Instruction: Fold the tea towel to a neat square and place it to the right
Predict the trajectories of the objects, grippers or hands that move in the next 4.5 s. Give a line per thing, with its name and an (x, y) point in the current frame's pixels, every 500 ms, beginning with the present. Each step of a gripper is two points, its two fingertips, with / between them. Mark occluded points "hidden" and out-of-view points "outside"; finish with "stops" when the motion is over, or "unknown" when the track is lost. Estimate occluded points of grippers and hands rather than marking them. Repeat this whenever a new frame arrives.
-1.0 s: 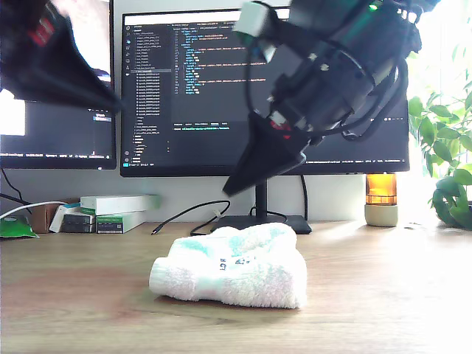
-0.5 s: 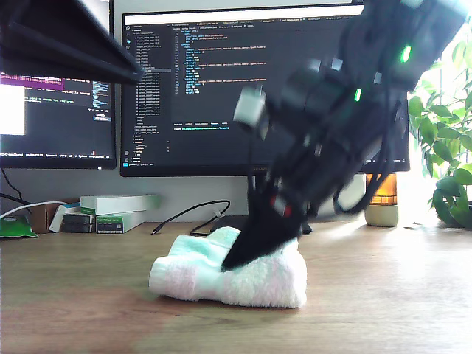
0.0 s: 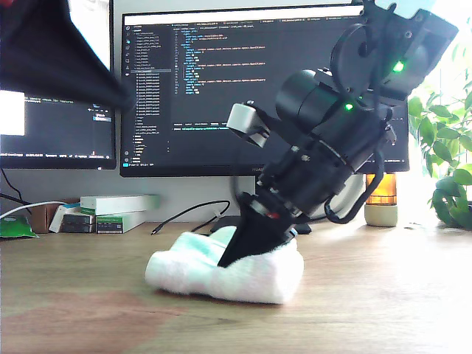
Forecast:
folded white and mint tea towel: (227, 265) (336, 247) (459, 257) (471, 263) stops
left gripper: (133, 99)/(128, 106) (121, 114)/(115, 122) (108, 118)/(101, 125) (105, 115)/(99, 123) (104, 113)/(98, 119) (82, 119)/(77, 124) (60, 125)/(57, 130) (42, 130)/(40, 134) outside outside
right gripper: (218, 265)/(222, 268) (331, 243)/(339, 243) (451, 249)/(459, 249) outside outside outside outside outside outside outside

